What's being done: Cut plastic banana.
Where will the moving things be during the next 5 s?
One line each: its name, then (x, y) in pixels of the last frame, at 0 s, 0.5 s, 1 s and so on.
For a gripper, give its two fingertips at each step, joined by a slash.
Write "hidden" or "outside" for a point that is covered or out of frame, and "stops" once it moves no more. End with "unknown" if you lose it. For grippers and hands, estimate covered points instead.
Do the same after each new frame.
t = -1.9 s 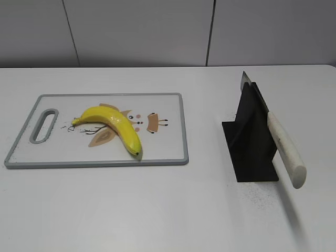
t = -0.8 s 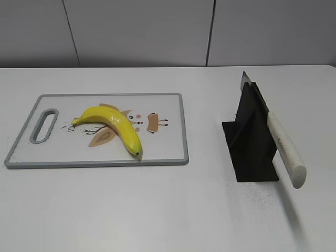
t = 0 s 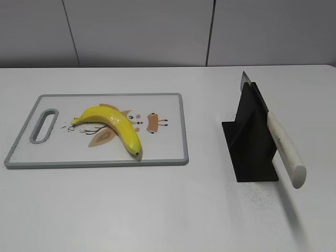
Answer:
knife with white handle: (269, 120) (269, 120) (269, 120) (269, 120) (269, 120) (269, 120) (271, 118) (295, 82) (285, 36) (262, 1) (185, 38)
robot's left gripper: outside outside outside outside outside outside outside outside outside outside (3, 7)/(11, 41)
robot's right gripper: outside outside outside (328, 124)/outside (282, 150)/(310, 150) (270, 166)/(295, 167) (277, 164)/(288, 165) (301, 131)/(313, 133) (317, 79)/(327, 75) (276, 24)/(281, 18) (241, 54)/(240, 47)

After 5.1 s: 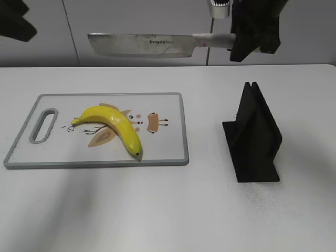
knife with white handle: (172, 45) (142, 63) (139, 78) (141, 97) (142, 95) (133, 58) (134, 51) (150, 35) (177, 16) (201, 11) (228, 31)
robot's left gripper: (17, 6)/(23, 39) (86, 42)/(85, 67) (93, 79)/(93, 81) (97, 111)/(97, 111) (100, 121)/(100, 122) (85, 64)/(85, 65) (86, 19)/(95, 47) outside outside outside outside
robot's right gripper: (235, 58)/(234, 52) (199, 73)/(197, 67) (191, 85)/(189, 79) (187, 105)/(186, 100) (189, 107)/(187, 102) (183, 62)/(182, 56) (183, 60)/(181, 54) (185, 59)/(188, 54) (198, 39)/(205, 37) (217, 41)/(225, 39) (249, 71)/(258, 69)

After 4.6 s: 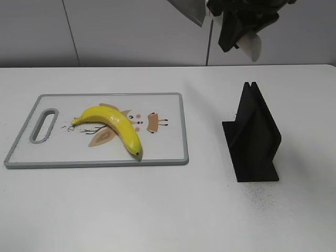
knife with white handle: (207, 12) (236, 38) (264, 65) (293, 92) (293, 100) (286, 102) (279, 107) (273, 113) (268, 118) stops
robot's right gripper: (224, 46)/(232, 44) (257, 82)/(267, 80) (285, 108)/(296, 108) (307, 140)/(319, 141) (305, 141)/(317, 143) (290, 148)/(302, 148) (287, 151)/(298, 151) (282, 159)/(292, 159) (266, 152)/(308, 151) outside outside

